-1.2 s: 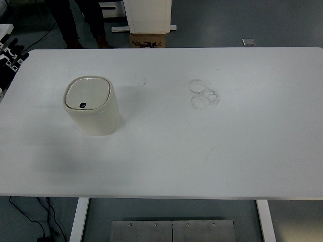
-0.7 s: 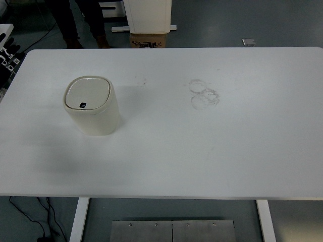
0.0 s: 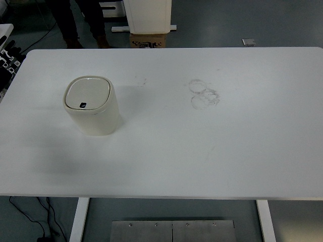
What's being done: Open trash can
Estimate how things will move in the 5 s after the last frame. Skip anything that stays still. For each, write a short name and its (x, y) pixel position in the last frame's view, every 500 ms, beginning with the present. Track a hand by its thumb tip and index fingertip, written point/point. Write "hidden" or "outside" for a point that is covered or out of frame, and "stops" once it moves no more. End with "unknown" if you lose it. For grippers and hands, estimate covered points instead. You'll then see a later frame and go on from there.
black and white robot hand: (25, 56)/(21, 48) (31, 57)/(26, 49) (51, 55)/(48, 47) (72, 53)/(71, 45) (76, 54)/(76, 46) (84, 64)/(89, 48) (92, 75)/(105, 50) (89, 91)/(109, 59) (82, 105)/(110, 69) (77, 112)/(106, 77) (75, 120)/(104, 87)

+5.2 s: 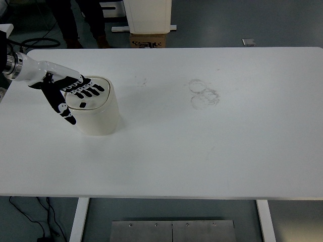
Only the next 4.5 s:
cream trash can lid: (88, 93) (88, 94) (85, 81) (85, 70) (85, 67) stops
black and white robot hand: (75, 123)/(103, 90) (75, 125)/(103, 92) (76, 106)/(102, 72) (74, 82)/(91, 47) (72, 67)/(80, 35) (65, 50)/(67, 33) (51, 42)/(50, 33) (46, 56)/(43, 48) (40, 66)/(35, 58) (37, 68)/(32, 61)

